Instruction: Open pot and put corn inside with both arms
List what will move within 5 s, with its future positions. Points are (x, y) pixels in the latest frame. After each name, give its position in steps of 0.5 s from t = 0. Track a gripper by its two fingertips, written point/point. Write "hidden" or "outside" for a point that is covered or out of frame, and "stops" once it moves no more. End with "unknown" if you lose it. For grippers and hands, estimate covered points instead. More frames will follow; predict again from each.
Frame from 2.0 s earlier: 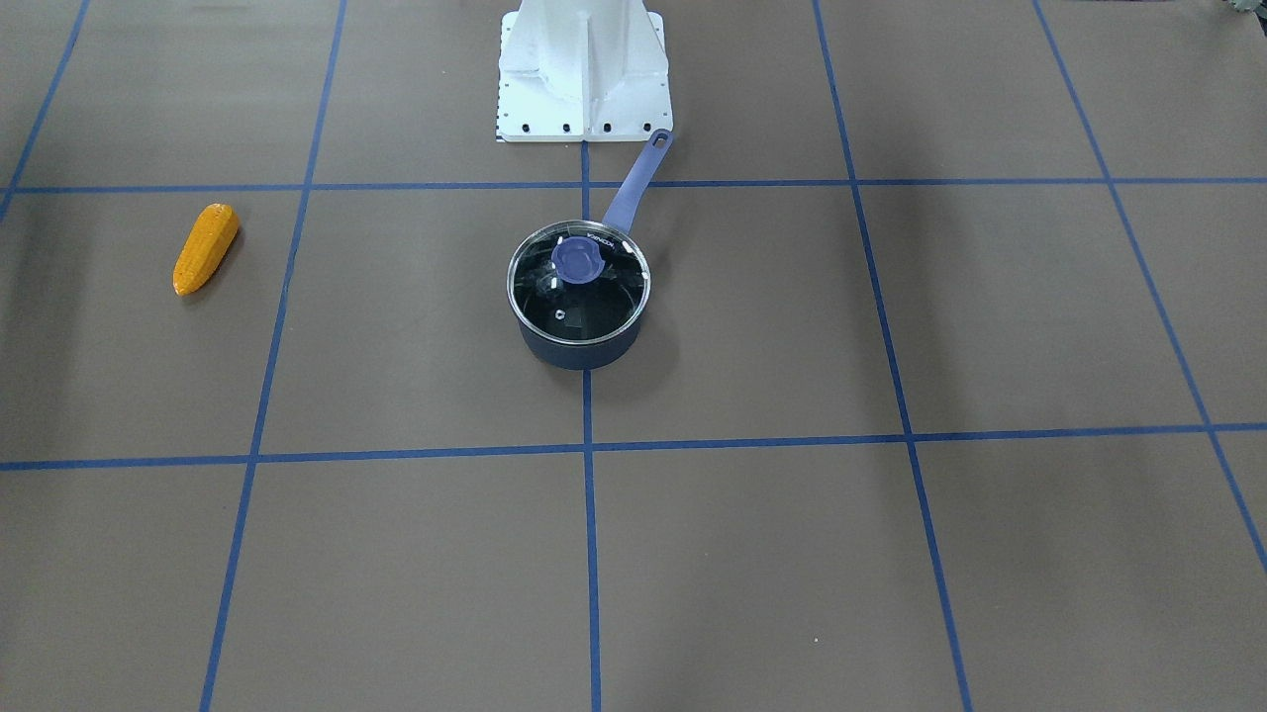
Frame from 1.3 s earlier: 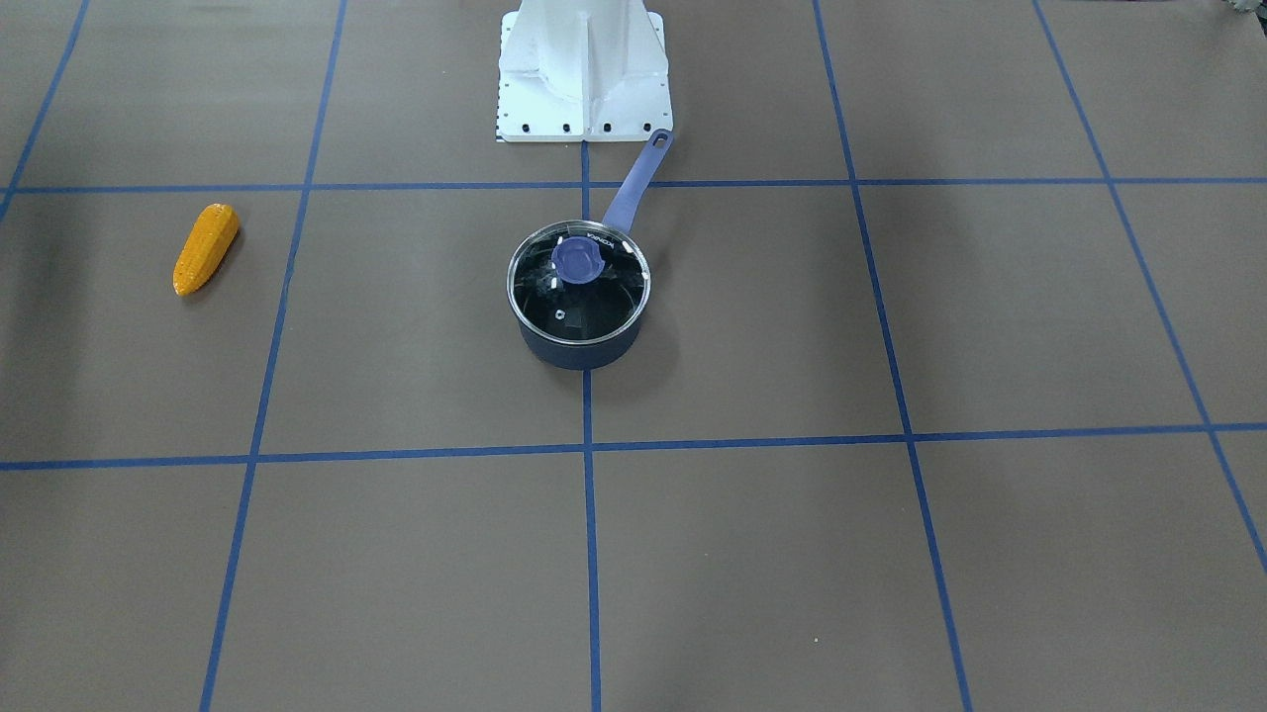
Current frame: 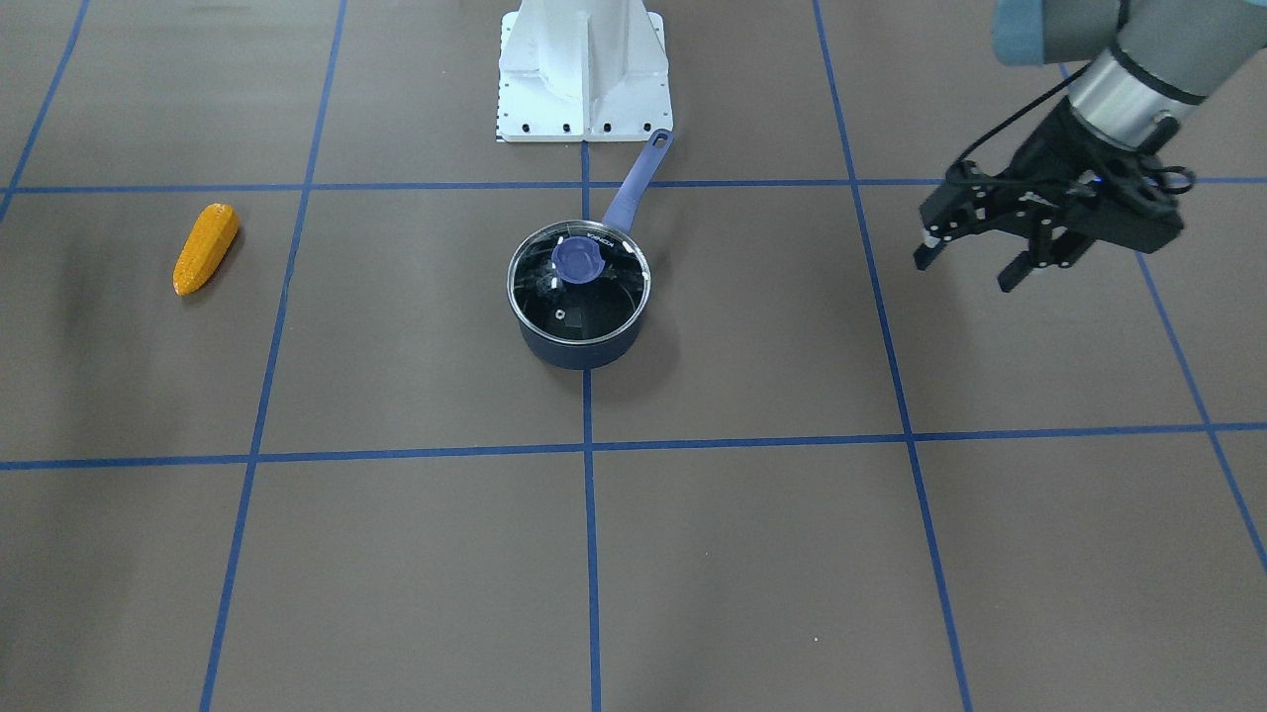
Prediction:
glass lid with blue knob: (578, 279) (578, 279) (578, 279) (578, 279) (577, 279) (575, 280) (614, 281) (736, 283) (857, 284) (945, 288) (973, 296)
robot's left gripper: (1001, 288)/(923, 266) (799, 240)/(717, 237) (659, 246)/(581, 248) (615, 265)/(540, 267) (612, 275)/(539, 277) (605, 276)/(546, 277) (605, 269)/(556, 269) (705, 253)/(654, 248) (878, 284)/(826, 271) (992, 288)/(945, 268) (1039, 292)/(997, 271)
robot's right gripper: outside outside (3, 374)/outside (3, 374)/outside (6, 375)/outside (7, 377)/outside (7, 379)/outside (10, 379)/outside (24, 375)/outside stops

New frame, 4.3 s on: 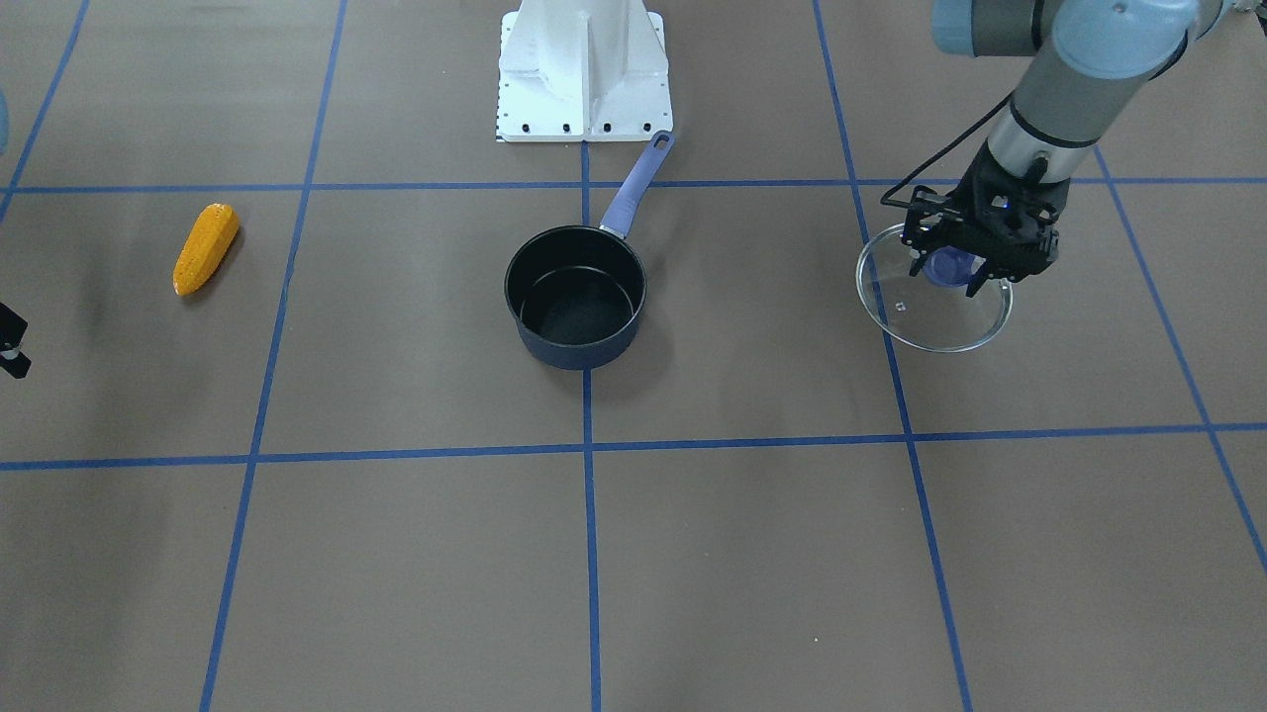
glass lid with blue knob: (934, 285) (963, 293) (992, 301) (1012, 307) stops
yellow corn cob: (206, 249) (206, 249) (206, 249) (206, 249) (206, 249) (206, 249) (206, 249) (206, 249) (206, 249) (228, 259) (290, 284)
robot's left gripper: (961, 291)/(912, 273) (1029, 281)/(985, 260) (1043, 313)/(1004, 291) (1040, 318)/(996, 291) (1122, 327)/(1055, 292) outside outside stops
robot's right gripper: (28, 374)/outside (31, 373)/outside (31, 373)/outside (31, 373)/outside (36, 372)/outside (92, 357)/(8, 368) (189, 319)/(111, 323) (204, 272)/(134, 267) (243, 254)/(178, 248) (236, 257)/(206, 255) (266, 276)/(237, 275)

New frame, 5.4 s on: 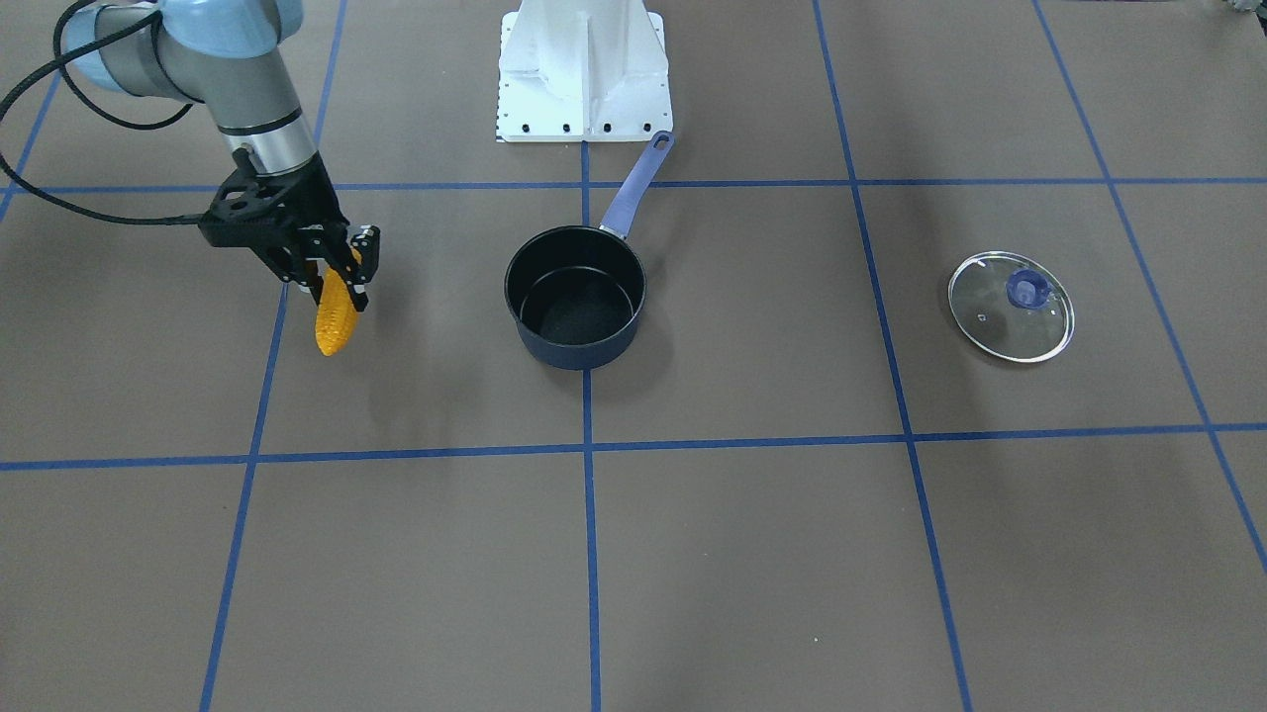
yellow corn cob: (339, 305) (464, 291) (564, 285) (567, 295) stops
robot's right gripper: (345, 308)/(314, 307) (484, 304)/(450, 301) (596, 294)/(562, 291) (617, 296)/(543, 292) (467, 392)/(378, 390) (70, 462)/outside outside outside outside stops

